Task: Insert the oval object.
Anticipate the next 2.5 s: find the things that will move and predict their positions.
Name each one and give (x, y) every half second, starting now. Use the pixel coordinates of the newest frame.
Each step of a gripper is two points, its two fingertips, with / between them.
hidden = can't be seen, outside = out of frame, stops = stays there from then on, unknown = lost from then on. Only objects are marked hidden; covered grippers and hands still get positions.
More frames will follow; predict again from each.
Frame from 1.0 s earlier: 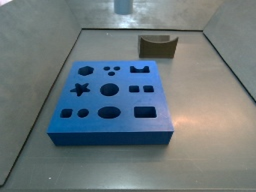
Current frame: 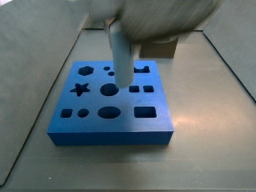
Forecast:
light blue oval peg: (122, 55) (121, 72) (114, 81) (107, 90) (102, 97) (102, 102)
blue block with shaped holes: (111, 103) (111, 103) (111, 103) (109, 104) (106, 104) (105, 105)
robot gripper: (133, 56)/(112, 48) (131, 74)/(112, 63) (120, 86)/(108, 72) (109, 95)/(104, 80) (102, 103)/(101, 88) (103, 111)/(103, 95)

